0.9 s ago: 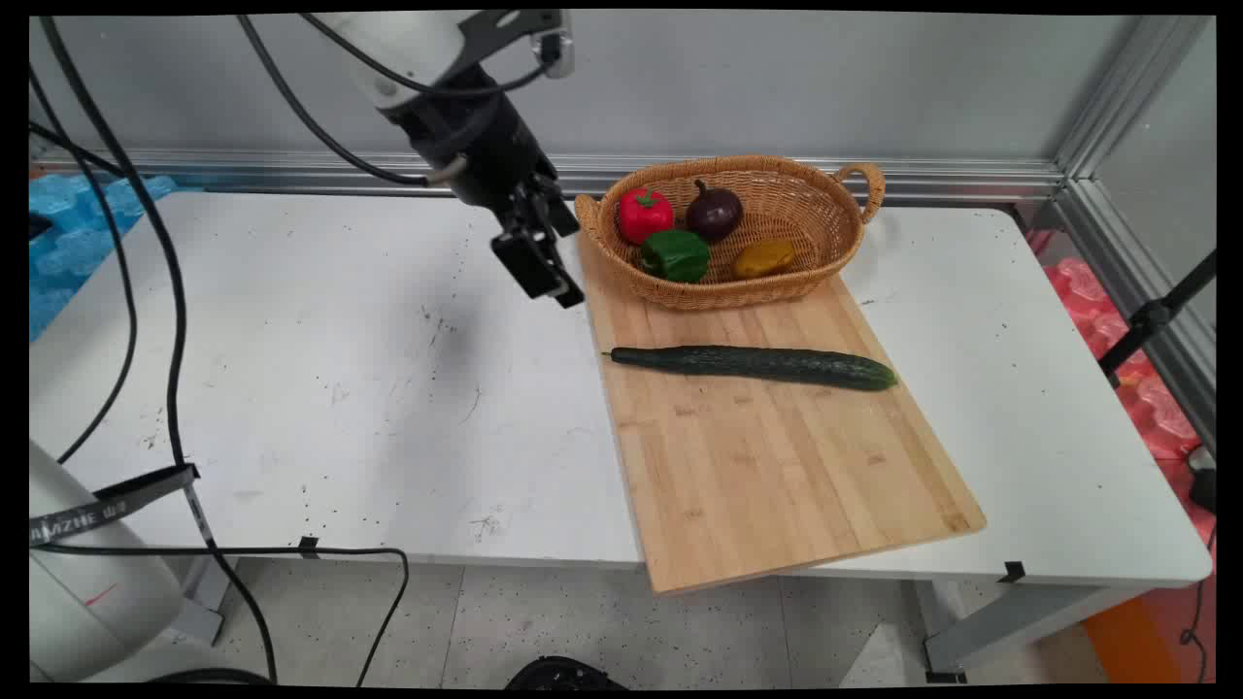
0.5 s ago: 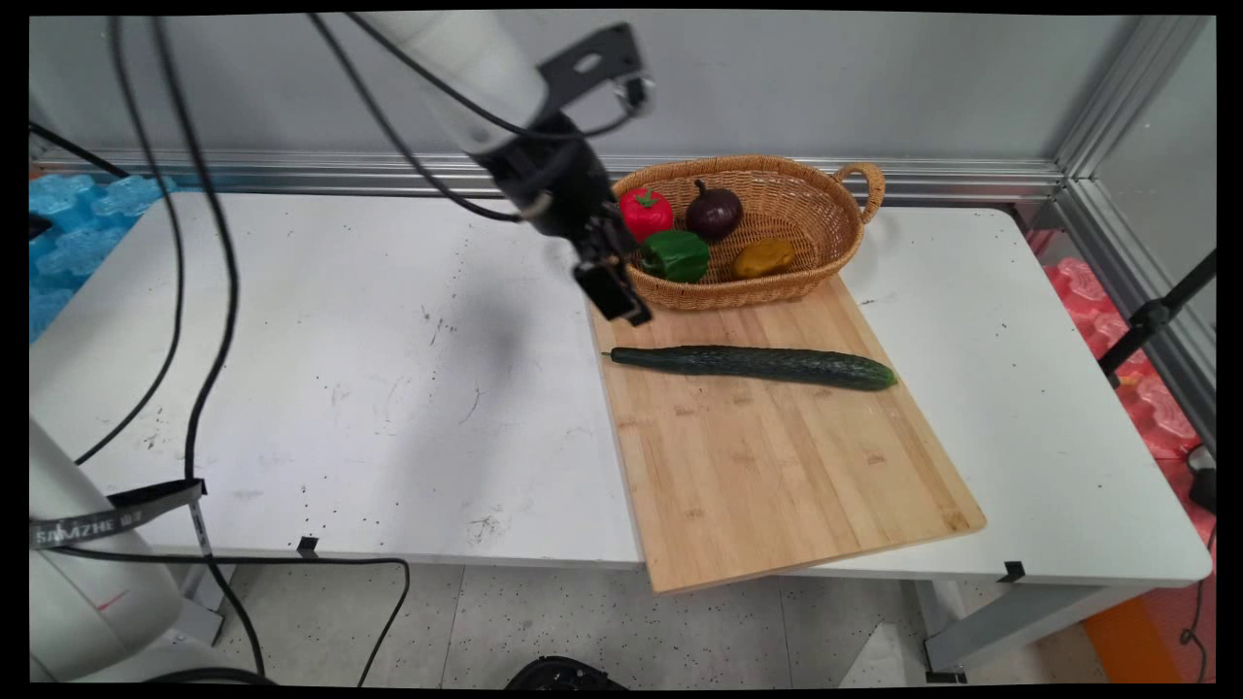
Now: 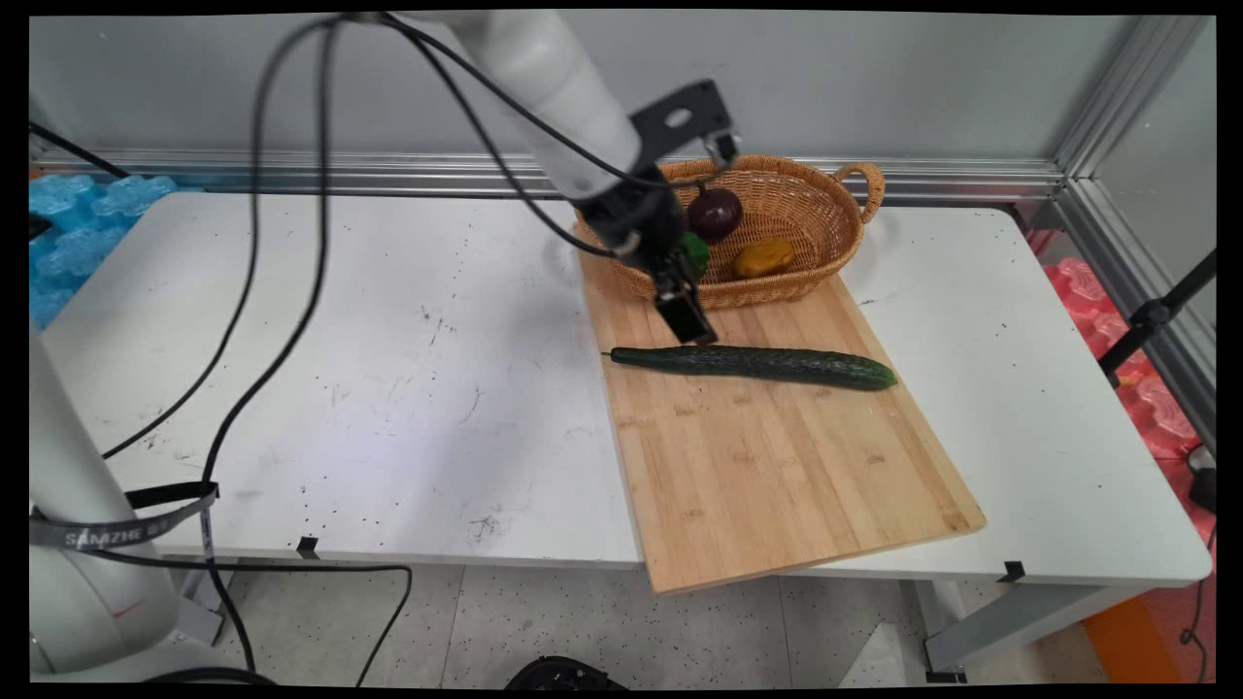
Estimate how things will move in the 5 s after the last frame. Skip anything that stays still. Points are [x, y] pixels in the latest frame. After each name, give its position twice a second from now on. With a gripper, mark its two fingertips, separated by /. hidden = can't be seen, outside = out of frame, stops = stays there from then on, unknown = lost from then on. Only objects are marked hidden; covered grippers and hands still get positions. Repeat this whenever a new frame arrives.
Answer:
green cucumber: [757, 365] [757, 365] [757, 365] [758, 362] [759, 324] [754, 268] [728, 186] [712, 129] [716, 130] [722, 154] [728, 179]
robot gripper: [703, 342]/[689, 274] [744, 365]/[732, 304] [772, 391]/[757, 338] [775, 378]/[769, 349] [778, 340]/[770, 310] [773, 284]/[766, 253] [749, 201]/[744, 172] [734, 145]/[732, 118] [731, 146]/[735, 120] [733, 169]/[739, 143] [733, 198]/[743, 167]

